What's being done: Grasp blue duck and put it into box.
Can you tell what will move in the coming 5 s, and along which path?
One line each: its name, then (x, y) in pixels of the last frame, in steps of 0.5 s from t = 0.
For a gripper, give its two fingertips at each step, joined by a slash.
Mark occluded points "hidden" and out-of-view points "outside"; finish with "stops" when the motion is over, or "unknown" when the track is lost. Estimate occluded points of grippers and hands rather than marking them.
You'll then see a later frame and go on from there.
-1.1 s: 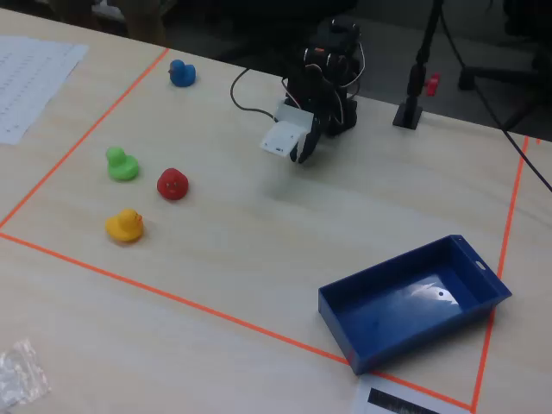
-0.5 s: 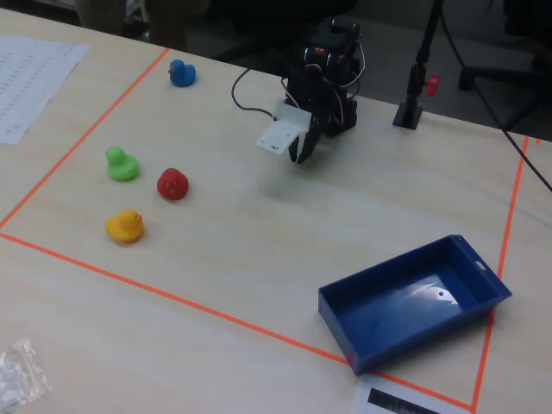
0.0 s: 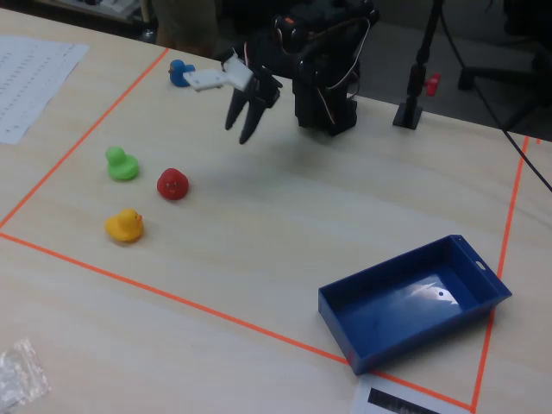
blue rubber duck: (182, 74) (182, 74) (182, 74) (182, 74) (182, 74) (182, 74) (182, 74) (182, 74) (181, 73) (181, 84) (230, 131)
gripper: (231, 138)/(241, 149) (143, 45)/(133, 59) (141, 33)/(121, 46) (150, 16)/(128, 28) (168, 37)/(148, 53) (174, 56)/(156, 73) (179, 60)/(162, 80) (185, 68)/(170, 88) (187, 72)/(181, 82) (165, 78)/(163, 82) (219, 143)/(220, 145)

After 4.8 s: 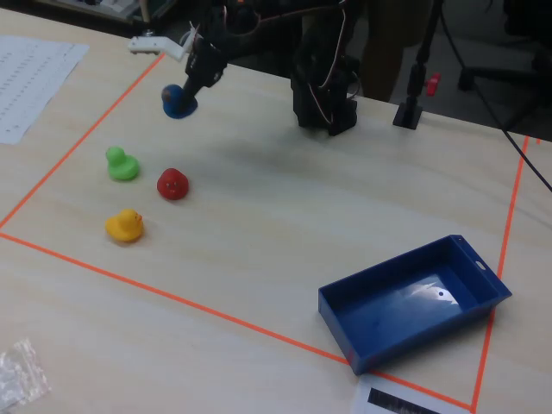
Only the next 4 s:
blue rubber duck: (179, 102) (306, 174) (367, 221) (429, 267) (427, 276) (425, 285) (423, 292) stops
gripper: (178, 111)/(177, 114) (304, 185)/(307, 186) (387, 236)/(393, 237) (426, 275)/(435, 277) (391, 263)/(422, 275) (286, 191)/(286, 191) (301, 179)/(301, 179) (303, 166)/(304, 167) (303, 167)/(304, 167)

